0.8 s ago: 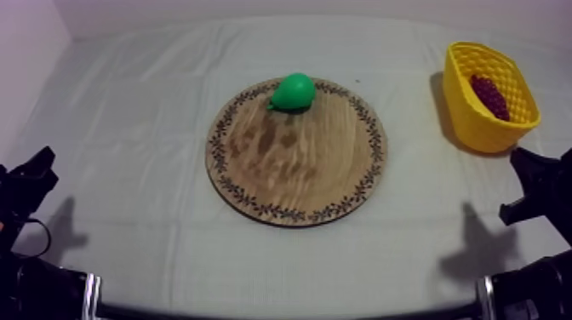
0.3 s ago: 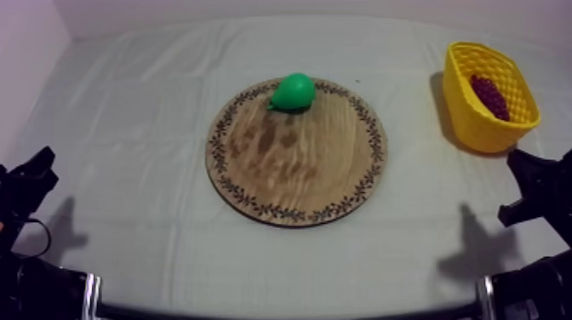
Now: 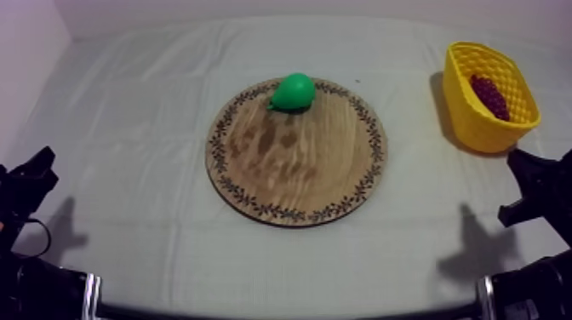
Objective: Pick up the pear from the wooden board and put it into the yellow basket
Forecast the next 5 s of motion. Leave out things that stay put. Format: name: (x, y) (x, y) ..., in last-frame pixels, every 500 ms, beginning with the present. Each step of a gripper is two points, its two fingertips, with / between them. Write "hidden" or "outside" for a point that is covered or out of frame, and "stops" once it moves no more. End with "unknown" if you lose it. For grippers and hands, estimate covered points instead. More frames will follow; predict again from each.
robot's right gripper: (515, 158)/(516, 158) (518, 147)/(519, 146) (531, 92)/(532, 92) (496, 17)/(496, 16) outside outside (333, 14)/(333, 14) (322, 39)/(326, 29) (316, 58)/(328, 20) (313, 81)/(319, 38) (306, 100)/(308, 58)

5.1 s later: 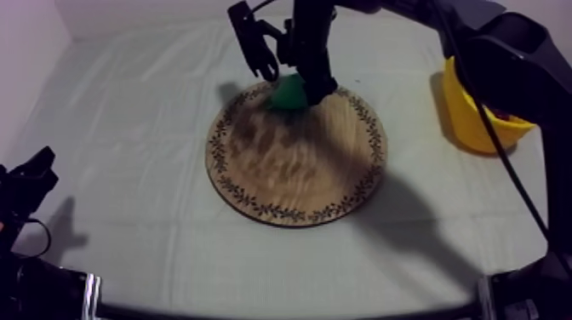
green pear: (293, 93) (292, 94) (288, 97) (310, 60) (332, 23) (414, 3) (490, 21) (506, 55) (503, 90) (486, 113) (483, 115)
robot's right gripper: (305, 102)/(306, 60) (301, 115)/(299, 75) (293, 112)/(292, 83) (302, 92)/(302, 62) (327, 50)/(333, 19) (394, 5)/outside (469, 16)/(498, 3) (499, 60)/(531, 57) (485, 85)/(517, 82) (486, 74)/(527, 71) (513, 58)/(549, 50)

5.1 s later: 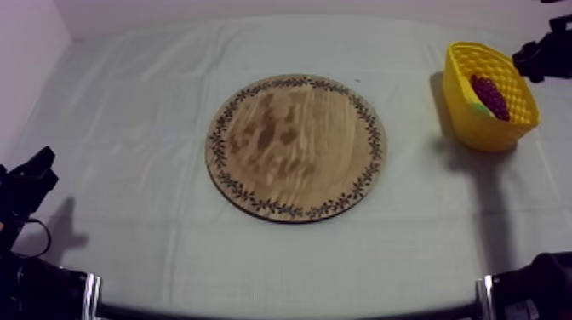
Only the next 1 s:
robot's right gripper: (517, 62)/(553, 53) (521, 116)/(560, 101) (522, 154)/(529, 152)

